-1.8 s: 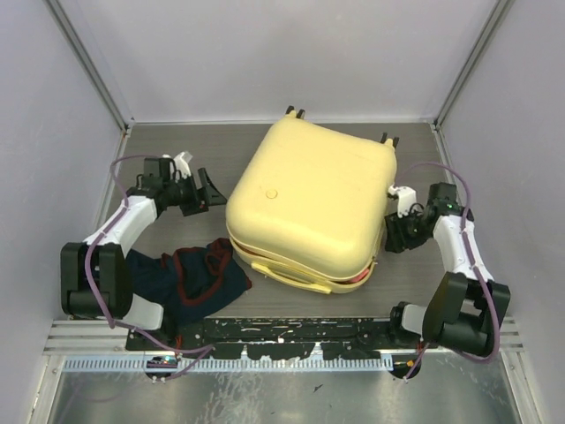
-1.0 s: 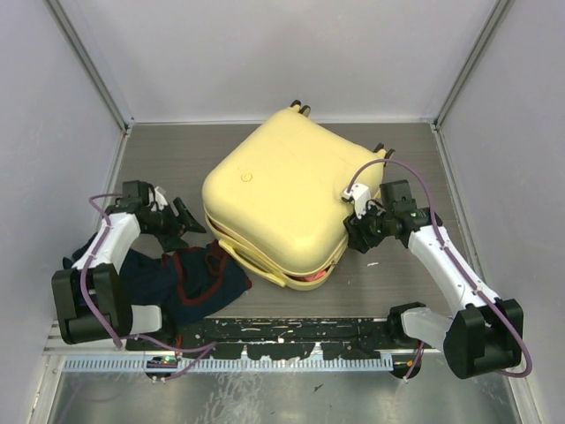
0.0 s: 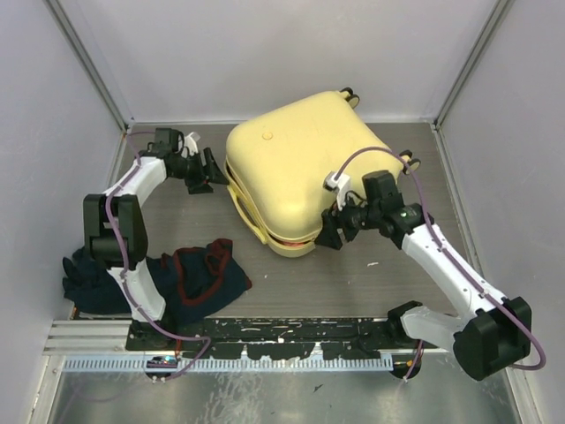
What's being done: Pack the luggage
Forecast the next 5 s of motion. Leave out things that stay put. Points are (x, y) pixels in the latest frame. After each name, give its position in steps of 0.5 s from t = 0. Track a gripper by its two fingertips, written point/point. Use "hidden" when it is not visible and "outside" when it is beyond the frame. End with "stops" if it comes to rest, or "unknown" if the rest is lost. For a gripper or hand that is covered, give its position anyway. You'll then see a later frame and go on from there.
yellow hard-shell suitcase: (311, 173) (311, 173) (311, 173) (310, 174) (303, 179) (292, 186) (292, 186) (291, 186) (290, 185) (290, 185) (286, 180)
robot's left gripper: (213, 190)/(227, 182) (207, 205)/(224, 194) (206, 206)/(222, 198) (199, 206)/(214, 198) (194, 196)/(209, 188) (192, 191)/(207, 183) (190, 187)/(207, 179) (193, 185)/(209, 177) (191, 182)/(207, 173) (191, 210)/(205, 201) (200, 220)/(212, 213)
robot's right gripper: (316, 241)/(327, 226) (381, 150)/(401, 148) (408, 138)/(421, 145) (379, 165)/(388, 172) (370, 193)/(378, 197) (371, 191)/(382, 196) (367, 155)/(383, 162) (357, 145)/(370, 151) (357, 137)/(369, 142) (362, 178)/(372, 183) (346, 170)/(355, 174)

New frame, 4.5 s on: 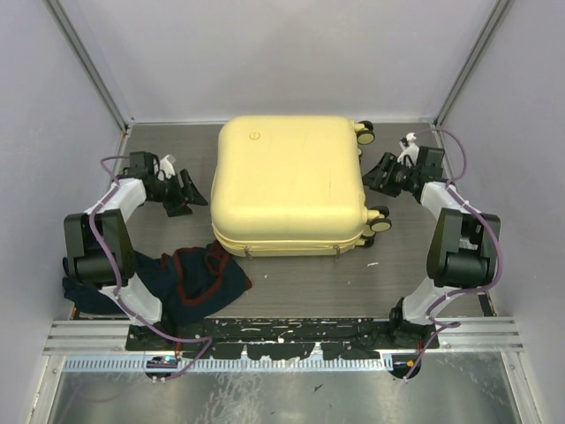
yellow hard-shell suitcase: (290, 185) (286, 180) (282, 174) (282, 174) (282, 174) (282, 174) (282, 174) (282, 174) (281, 174) (279, 174) (275, 171)
robot's left gripper: (193, 211)/(207, 203) (200, 219)/(211, 212) (192, 215)/(207, 206) (181, 199)/(204, 190) (177, 210)/(201, 201) (183, 216)/(205, 208) (190, 215)/(209, 208) (187, 215)/(207, 207) (193, 202)/(207, 188) (185, 203)/(200, 187) (177, 207)/(192, 190)
robot's right gripper: (359, 181)/(369, 186) (343, 165)/(352, 170) (350, 149)/(363, 154) (412, 133)/(442, 132) (383, 202)/(406, 192) (392, 210)/(409, 186) (391, 206)/(396, 173) (380, 193)/(378, 163) (363, 190)/(359, 172) (362, 185)/(358, 168) (354, 185)/(352, 168)

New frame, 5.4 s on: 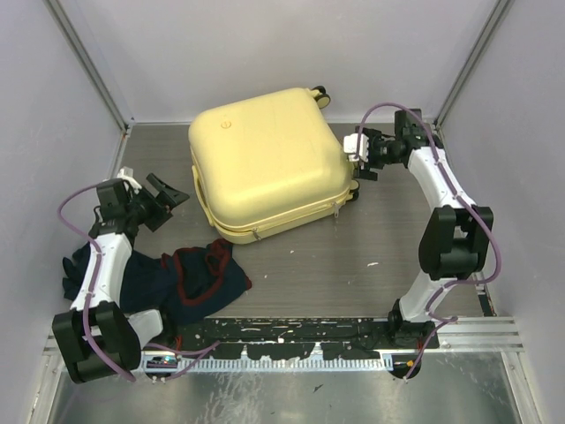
robot's left gripper: (171, 213)/(186, 196) (171, 219)/(184, 203) (175, 220)/(187, 204) (179, 215)/(192, 199) (185, 215)/(200, 200) (189, 209)/(205, 199) (204, 206)/(205, 206) (200, 208)/(202, 207) (201, 208)/(203, 207) (200, 200)/(202, 200) (199, 193)/(201, 192)
robot's right gripper: (353, 172)/(354, 144) (363, 216)/(373, 192) (340, 224)/(351, 219) (331, 215)/(338, 214) (330, 210)/(330, 210) (335, 209)/(335, 209) (347, 208)/(348, 208) (353, 223)/(353, 223) (361, 202)/(361, 201) (352, 178)/(352, 178) (335, 176)/(336, 176)

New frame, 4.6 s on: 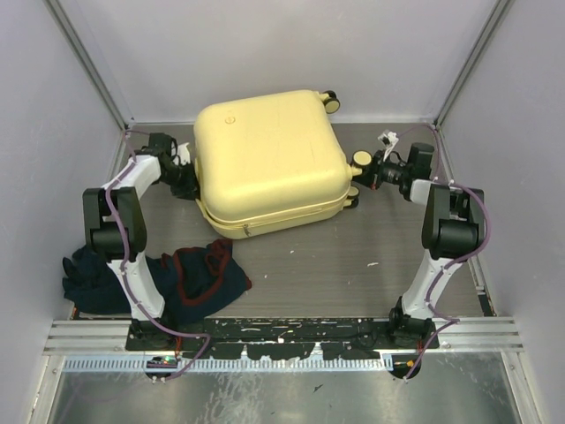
yellow hard-shell suitcase: (272, 164) (268, 164) (266, 171) (261, 175) (255, 173) (250, 170) (250, 171) (250, 171) (257, 173) (265, 174) (271, 177)
robot's left gripper: (200, 199)/(201, 199) (199, 191)/(201, 191) (184, 174)/(205, 177) (155, 114)/(183, 122) (265, 198)/(256, 234) (301, 222)/(282, 254) (306, 220)/(292, 240) (296, 229)/(285, 242) (287, 239)/(275, 250) (276, 246)/(263, 256) (267, 250)/(252, 260)
robot's right gripper: (350, 175)/(350, 175) (335, 179)/(335, 179) (331, 209)/(331, 209) (313, 221)/(313, 220) (300, 219)/(300, 219) (296, 217)/(297, 217) (297, 217)/(297, 216) (315, 203)/(315, 202) (339, 194)/(340, 193) (353, 198)/(353, 198) (361, 196)/(361, 196)

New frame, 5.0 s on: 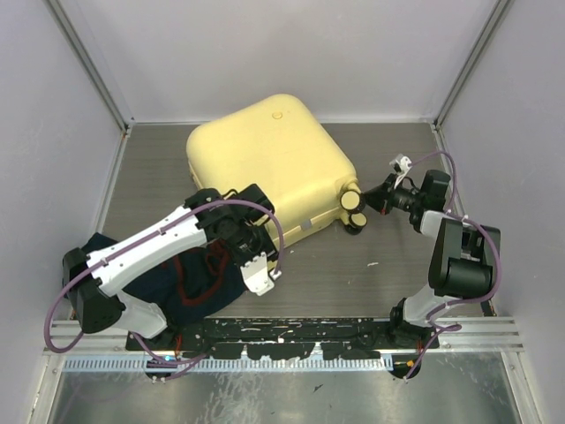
yellow hard-shell suitcase: (271, 178) (271, 178) (271, 178) (271, 177) (274, 166) (268, 161) (260, 160) (252, 158) (254, 158) (256, 159) (262, 161)
robot's left gripper: (266, 250)/(252, 260) (264, 240)/(242, 263) (197, 199)/(215, 220) (193, 188)/(208, 178) (212, 140)/(220, 136) (196, 145)/(218, 144) (203, 202)/(225, 211) (224, 219)/(245, 234) (233, 223)/(243, 231) (233, 221)/(243, 230) (230, 224)/(238, 236)
robot's right gripper: (361, 195)/(361, 195) (358, 190)/(358, 190) (354, 193)/(354, 192) (353, 195)/(354, 195) (343, 208)/(344, 207) (315, 225)/(315, 224) (288, 229)/(289, 229) (268, 228)/(269, 228) (269, 227)/(269, 227) (294, 211)/(294, 211) (328, 195)/(328, 194)

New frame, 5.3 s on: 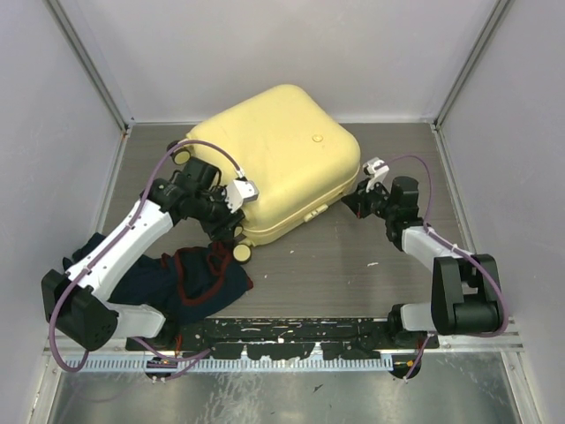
yellow hard-shell suitcase: (273, 164) (283, 168) (291, 171) (292, 171) (292, 171) (292, 172) (291, 173) (292, 176) (293, 177) (292, 179) (286, 179)
robot's left gripper: (226, 224)/(233, 237) (221, 218)/(225, 233) (217, 213)/(218, 229) (217, 211)/(216, 229) (216, 212)/(215, 229) (196, 211)/(208, 240) (202, 186)/(215, 188) (221, 177)/(229, 179) (213, 147)/(231, 151) (164, 171)/(186, 155) (178, 180)/(192, 154)
robot's right gripper: (345, 197)/(345, 197) (362, 203)/(362, 202) (378, 206)/(378, 206) (379, 186)/(379, 186) (369, 176)/(369, 176) (367, 179)/(367, 179) (364, 186)/(364, 185) (364, 203)/(365, 203) (361, 219)/(361, 219) (352, 226)/(352, 226) (337, 234)/(337, 234)

